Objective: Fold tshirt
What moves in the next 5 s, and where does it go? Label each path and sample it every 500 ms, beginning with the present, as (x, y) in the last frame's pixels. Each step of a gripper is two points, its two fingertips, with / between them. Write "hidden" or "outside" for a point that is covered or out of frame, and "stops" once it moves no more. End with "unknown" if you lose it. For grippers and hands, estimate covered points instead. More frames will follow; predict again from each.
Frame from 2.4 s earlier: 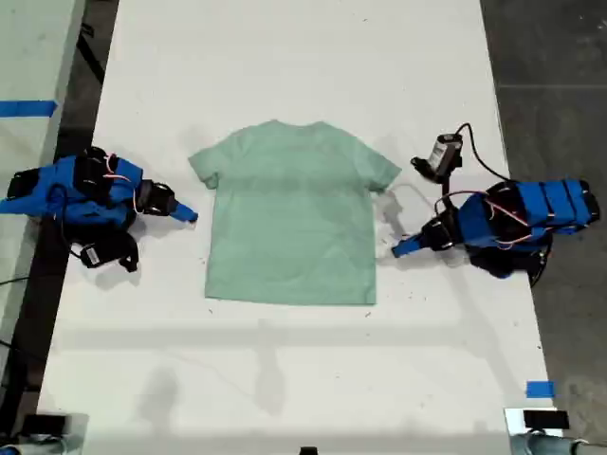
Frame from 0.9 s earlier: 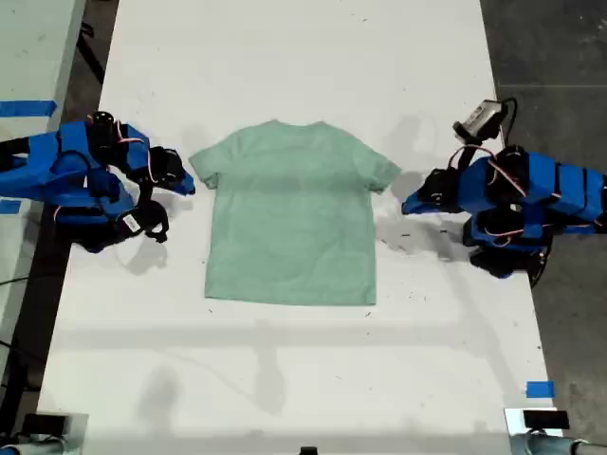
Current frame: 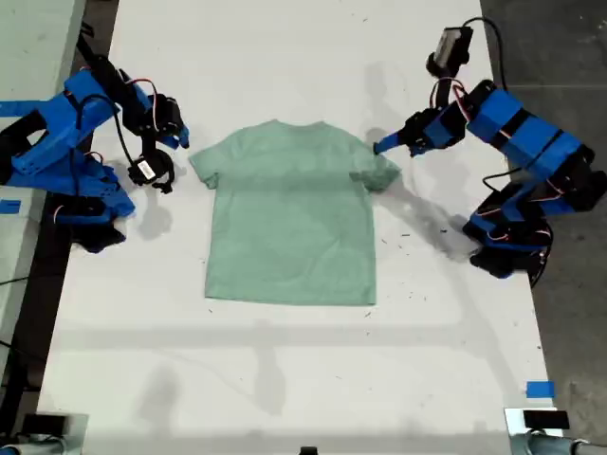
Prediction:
left gripper: (188, 146)/(177, 148) (189, 147)/(177, 148) (187, 150)/(176, 150) (184, 152)/(175, 154) (187, 154)/(179, 156) (189, 159)/(180, 160) (200, 156)/(186, 157) (223, 138)/(190, 142) (236, 141)/(196, 145) (234, 154)/(206, 159) (219, 156)/(213, 159)
right gripper: (375, 150)/(412, 155) (370, 173)/(404, 176) (390, 173)/(397, 175) (388, 161)/(393, 163) (331, 157)/(339, 160) (297, 157)/(324, 164) (315, 173)/(344, 176) (345, 185)/(369, 186) (353, 187)/(375, 189) (360, 191)/(381, 193) (365, 193)/(384, 195)

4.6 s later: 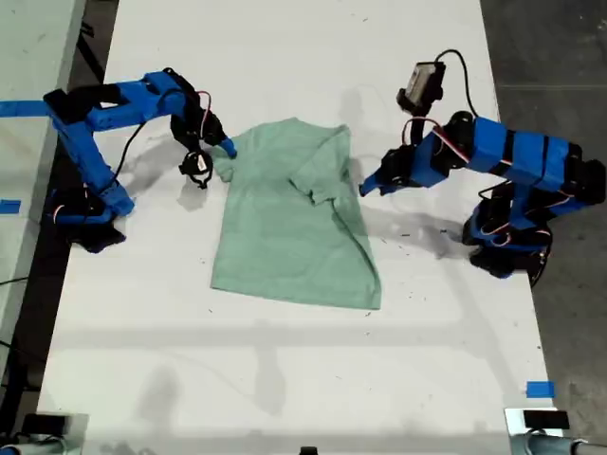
left gripper: (234, 155)/(207, 160) (221, 155)/(216, 158) (243, 142)/(238, 143) (276, 153)/(271, 154) (275, 146)/(248, 143) (237, 186)/(202, 179) (196, 230)/(154, 220) (178, 249)/(127, 237) (197, 251)/(140, 237) (208, 254)/(157, 242) (208, 254)/(157, 242)
right gripper: (360, 191)/(381, 193) (365, 193)/(384, 195) (368, 194)/(386, 196) (372, 194)/(389, 196) (380, 196)/(397, 198) (392, 214)/(413, 216) (402, 234)/(426, 235) (406, 243)/(431, 245) (391, 248)/(419, 248) (360, 258)/(395, 255) (358, 264)/(381, 261)

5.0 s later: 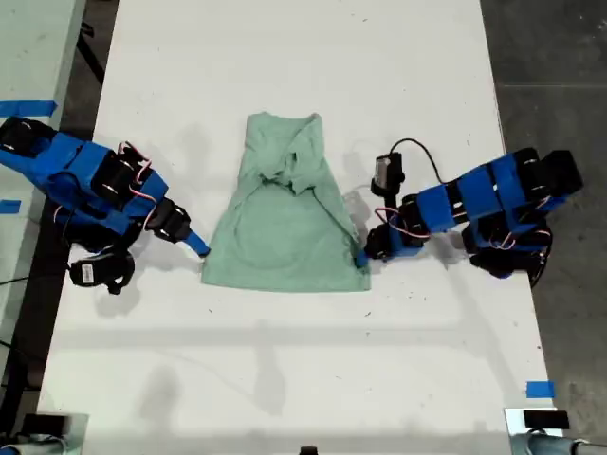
left gripper: (208, 254)/(157, 242) (208, 254)/(157, 242) (208, 254)/(157, 242) (211, 251)/(161, 240) (216, 250)/(169, 237) (222, 251)/(186, 243) (227, 254)/(204, 250) (236, 255)/(224, 255) (257, 251)/(249, 252) (280, 251)/(265, 251) (277, 247)/(244, 246)
right gripper: (358, 264)/(379, 262) (368, 263)/(373, 264) (357, 255)/(360, 257) (320, 256)/(324, 257) (292, 260)/(328, 257) (292, 262)/(333, 258) (300, 264)/(338, 259) (306, 265)/(343, 260) (311, 265)/(349, 260) (318, 263)/(358, 258) (337, 255)/(377, 253)

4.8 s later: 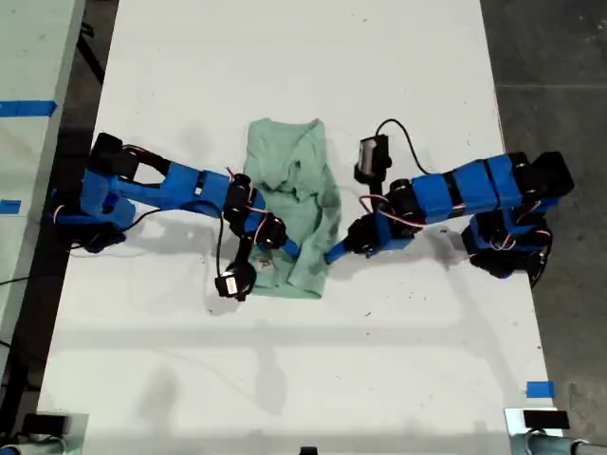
mint green t-shirt: (289, 209) (289, 209) (288, 209) (288, 209) (288, 209) (288, 209) (289, 213) (292, 238) (294, 255) (297, 210) (302, 202)
left gripper: (297, 254)/(265, 253) (248, 237)/(214, 236) (222, 230)/(187, 231) (249, 245)/(213, 242) (274, 261)/(244, 257) (273, 266)/(256, 265) (264, 270)/(259, 271) (262, 298)/(257, 298) (262, 295)/(257, 296) (271, 182)/(266, 184) (284, 172)/(275, 172)
right gripper: (325, 260)/(367, 256) (354, 248)/(391, 248) (370, 243)/(404, 245) (338, 257)/(374, 256) (307, 274)/(338, 270) (303, 281)/(321, 277) (314, 283)/(319, 283) (330, 305)/(335, 305) (327, 296)/(332, 297) (323, 189)/(327, 191) (328, 181)/(338, 182)

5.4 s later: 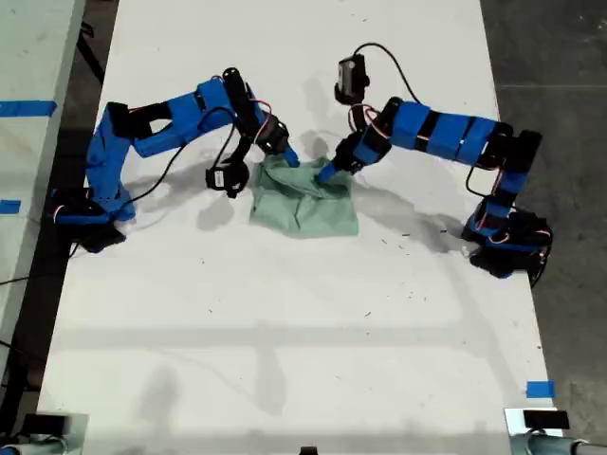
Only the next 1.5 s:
left gripper: (296, 165)/(269, 163) (254, 169)/(233, 162) (211, 202)/(198, 201) (193, 218)/(184, 218)
right gripper: (318, 179)/(345, 176) (351, 170)/(385, 168) (379, 216)/(406, 218) (389, 236)/(408, 241)

